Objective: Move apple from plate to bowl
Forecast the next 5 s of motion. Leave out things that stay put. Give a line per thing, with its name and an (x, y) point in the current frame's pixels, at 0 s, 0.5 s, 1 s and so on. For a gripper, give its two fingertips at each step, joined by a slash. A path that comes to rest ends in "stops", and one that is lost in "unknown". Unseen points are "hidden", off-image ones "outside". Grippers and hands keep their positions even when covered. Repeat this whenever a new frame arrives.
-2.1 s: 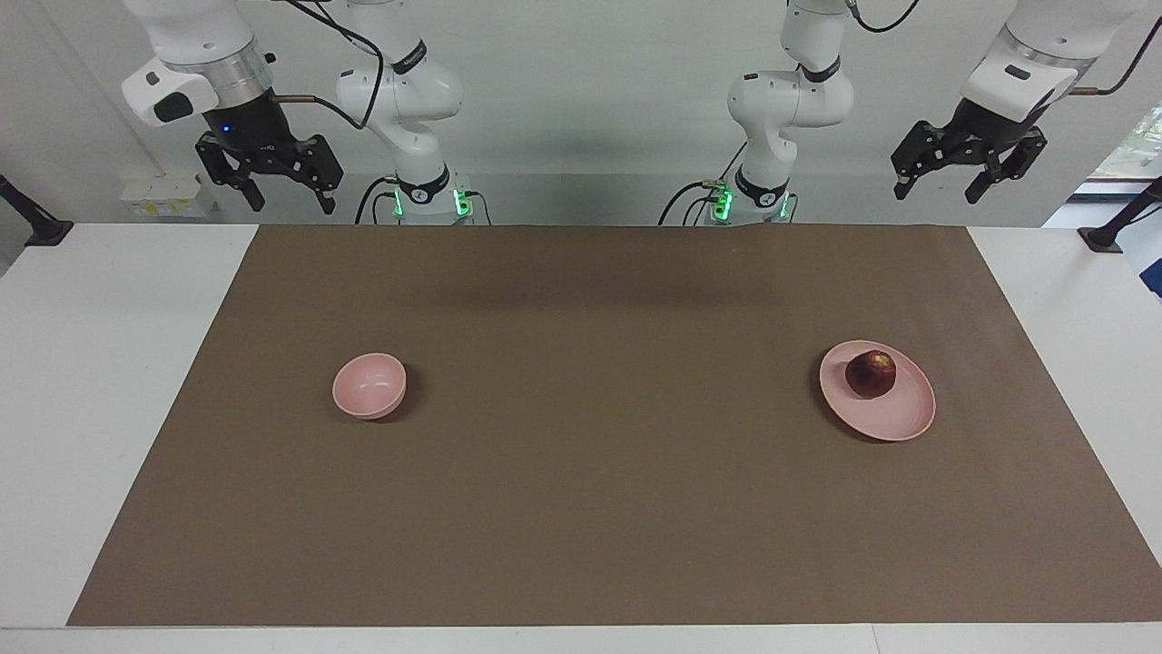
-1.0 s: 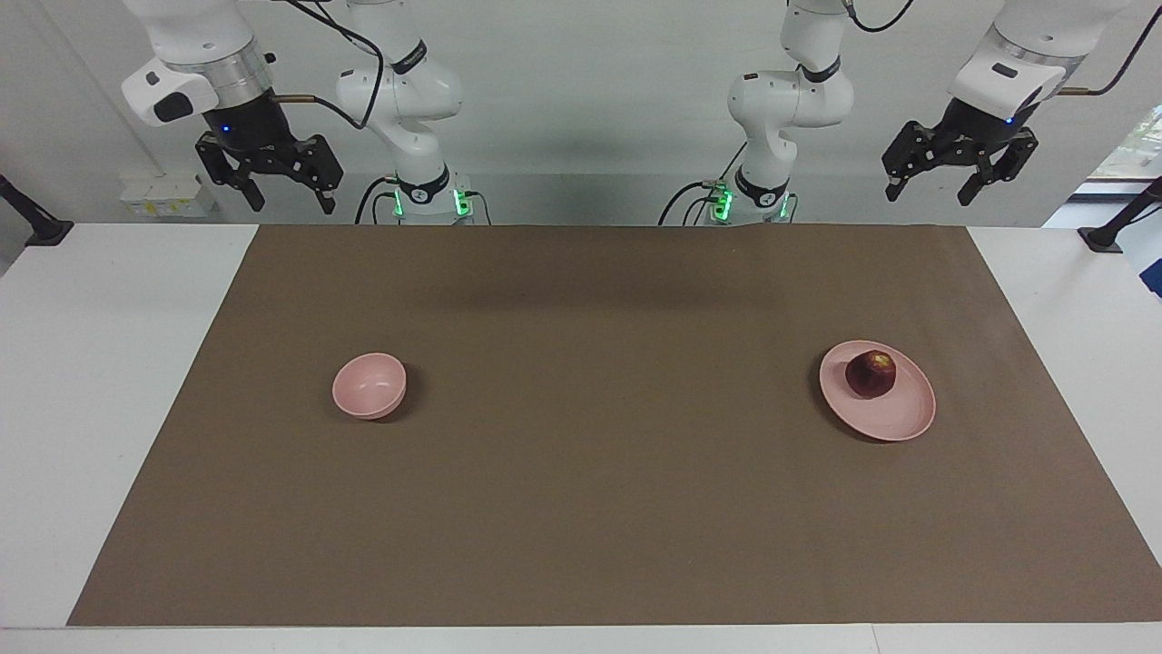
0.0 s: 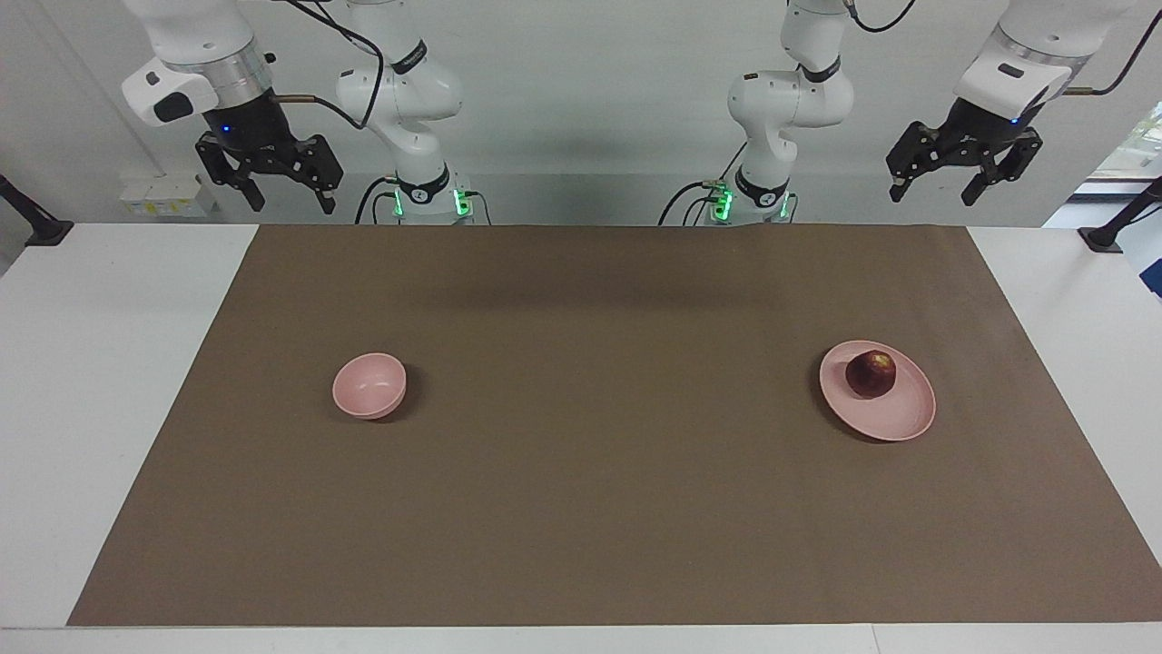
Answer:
dark red apple: (871, 374) (871, 374) (871, 374) (871, 374) (871, 374) (872, 374) (873, 374) (896, 375) (903, 379) (871, 380) (806, 373)
robot's left gripper: (898, 196)/(965, 199) (884, 202)/(952, 206) (880, 275)/(943, 277) (888, 329)/(945, 329) (869, 368)/(922, 368) (854, 378)/(901, 377) (860, 380)/(894, 379) (877, 379)/(911, 380) (893, 381)/(927, 383) (870, 383)/(901, 389) (797, 372)/(820, 384)
robot's right gripper: (262, 206)/(328, 209) (262, 206)/(328, 209) (262, 206)/(328, 209) (262, 206)/(328, 209) (262, 206)/(328, 209) (262, 206)/(328, 209) (262, 206)/(328, 209) (256, 205)/(322, 208) (262, 205)/(328, 208) (272, 219)/(337, 219) (294, 236)/(355, 233)

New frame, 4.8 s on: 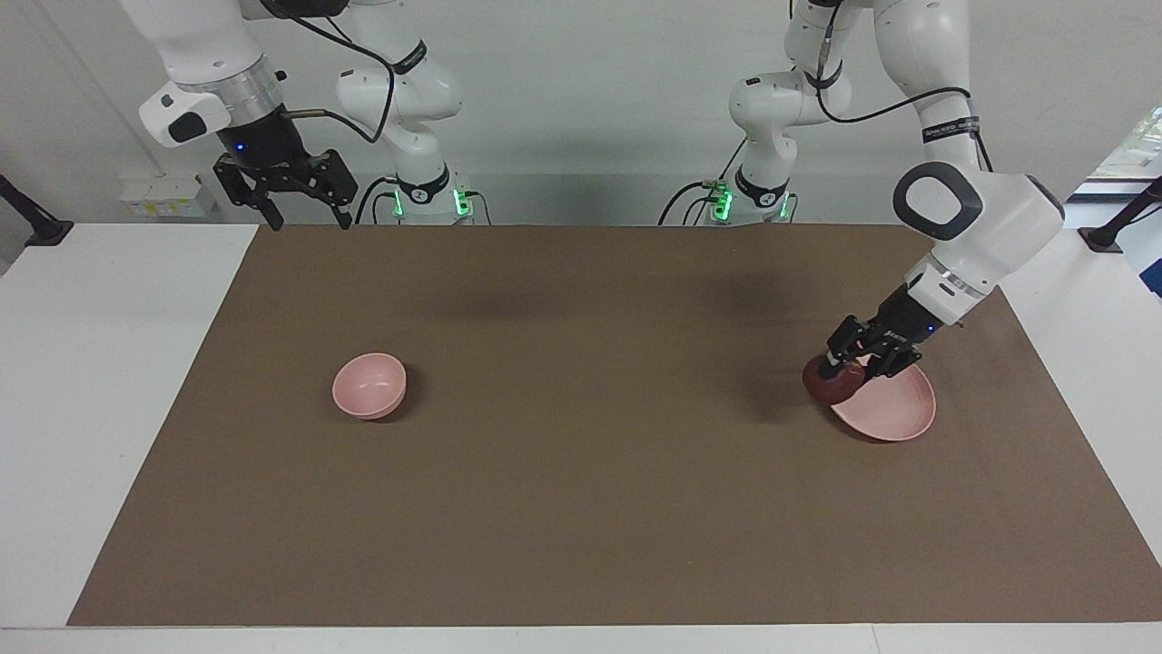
dark red apple: (833, 378) (760, 364) (724, 343) (688, 325) (664, 324) (651, 319) (643, 314) (636, 312) (606, 319) (550, 335) (437, 358)
robot's left gripper: (824, 376)/(850, 387) (758, 361)/(777, 376) (734, 338)/(744, 357) (690, 317)/(703, 340) (659, 315)/(676, 339) (639, 310)/(657, 334) (633, 308)/(651, 331) (633, 296)/(657, 330) (652, 301)/(677, 336) (679, 326)/(720, 354) (722, 336)/(773, 355)
robot's right gripper: (282, 226)/(346, 225) (333, 261)/(385, 263) (460, 323)/(491, 338) (574, 310)/(586, 344) (620, 304)/(626, 348) (629, 295)/(638, 341) (636, 300)/(643, 336) (630, 298)/(639, 332) (616, 301)/(630, 331) (545, 322)/(567, 346) (433, 358)/(468, 370)

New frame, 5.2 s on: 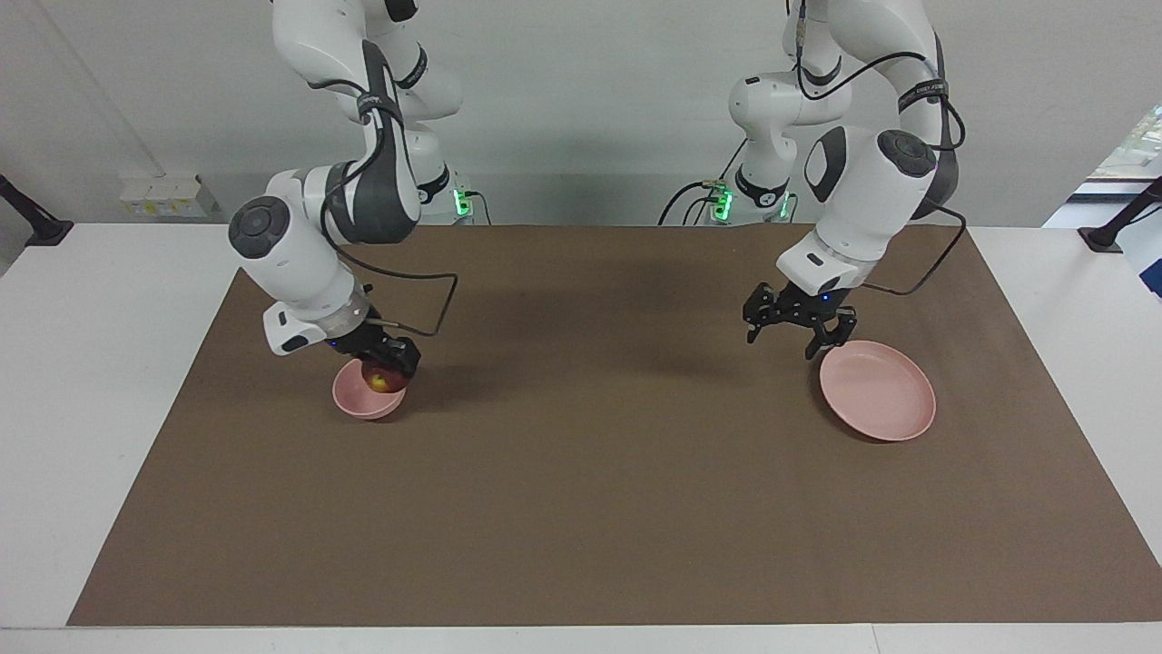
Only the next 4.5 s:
dark red apple: (385, 369) (360, 372) (366, 383) stops
robot's left gripper: (750, 341)/(803, 356) (808, 324)/(866, 335) (859, 281)/(923, 290) (871, 260)/(936, 268) (884, 233)/(949, 241) (901, 223)/(967, 230) (912, 215)/(979, 219) stops
robot's right gripper: (378, 363)/(414, 372) (345, 366)/(382, 372) (351, 373)/(388, 378) (352, 383)/(388, 388) (339, 381)/(388, 388) (288, 319)/(347, 326) (262, 224)/(328, 231) (265, 215)/(332, 220) (254, 188)/(323, 191) (255, 190)/(323, 192)

